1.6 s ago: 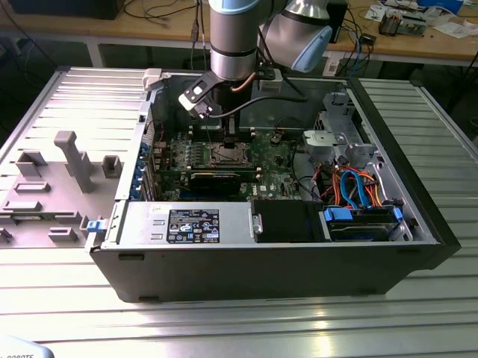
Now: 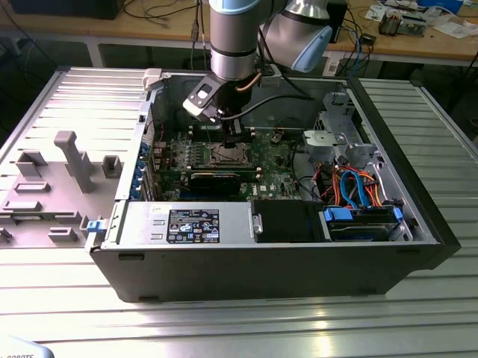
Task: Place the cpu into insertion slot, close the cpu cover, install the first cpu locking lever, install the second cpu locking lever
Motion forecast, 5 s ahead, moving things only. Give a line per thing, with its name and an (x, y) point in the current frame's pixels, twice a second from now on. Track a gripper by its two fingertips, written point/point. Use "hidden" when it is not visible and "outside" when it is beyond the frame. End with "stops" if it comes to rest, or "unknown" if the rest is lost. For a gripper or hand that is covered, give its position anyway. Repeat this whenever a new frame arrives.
gripper: (229, 147)/(229, 147) (229, 147)/(229, 147) (229, 147)/(229, 147) (229, 147)/(229, 147) (229, 146)/(229, 146) (229, 140)/(229, 139) stops

